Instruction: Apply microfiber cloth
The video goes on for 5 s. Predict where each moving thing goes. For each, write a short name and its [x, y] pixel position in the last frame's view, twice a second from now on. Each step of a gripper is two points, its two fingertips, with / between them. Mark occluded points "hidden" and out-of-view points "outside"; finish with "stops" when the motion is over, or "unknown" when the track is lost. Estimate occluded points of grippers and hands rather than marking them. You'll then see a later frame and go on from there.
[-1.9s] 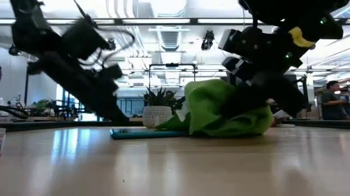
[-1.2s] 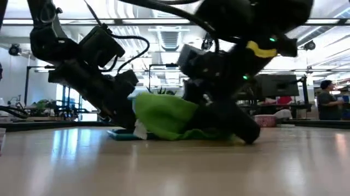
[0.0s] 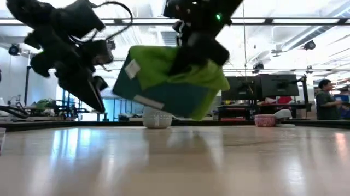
green microfiber cloth: [179, 77] [194, 75] [191, 91] [188, 107] [185, 110] [172, 103] [160, 99] [184, 117] [189, 120] [188, 117] [188, 116]
teal tablet: [163, 87] [174, 84] [178, 102] [182, 120] [182, 131] [182, 131] [182, 131] hidden hidden hidden hidden
left gripper: [102, 113]/[105, 110] [99, 110]/[102, 107] [97, 117]/[100, 114] [94, 124]/[98, 121] [100, 127]/[103, 124] [91, 120]/[96, 117] [52, 116]/[59, 113] [1, 126]/[11, 125] [2, 136]/[9, 134] [1, 139]/[10, 132] [56, 77]/[60, 74]
right gripper: [168, 75]/[173, 66] [182, 48]/[189, 49] [179, 79]/[185, 77] [177, 111]/[182, 105] [171, 115]/[177, 110] [156, 100]/[163, 98] [145, 87]/[153, 85] [169, 106]/[177, 105] [174, 111]/[183, 110] [175, 100]/[182, 98] [190, 31]/[195, 29]

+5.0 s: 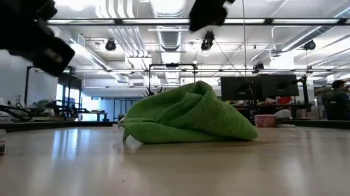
left gripper: [56, 77]/[60, 74] [74, 65]/[77, 62] [92, 54]/[94, 49] [97, 47]/[99, 42] [98, 42]/[100, 37] [98, 39]/[100, 34] [102, 41]/[105, 37] [121, 61]/[123, 57] [118, 67]/[119, 63] [108, 70]/[109, 65] [100, 67]/[101, 62]
right gripper: [190, 31]/[195, 29] [245, 58]/[251, 56] [300, 85]/[307, 83] [308, 96]/[317, 96] outside outside [285, 115]/[299, 108] [254, 95]/[260, 95] [257, 54]/[260, 69] [275, 55]/[279, 69] [278, 56]/[286, 70]

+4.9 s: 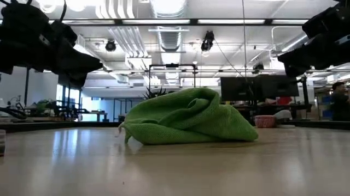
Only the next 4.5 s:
left gripper: [101, 68]/[103, 64] [94, 60]/[96, 57] [91, 50]/[93, 46] [91, 54]/[92, 50] [91, 61]/[93, 58] [92, 69]/[94, 65] [92, 75]/[94, 71] stops
right gripper: [277, 58]/[286, 71] [282, 50]/[288, 67] [283, 45]/[287, 65] stops

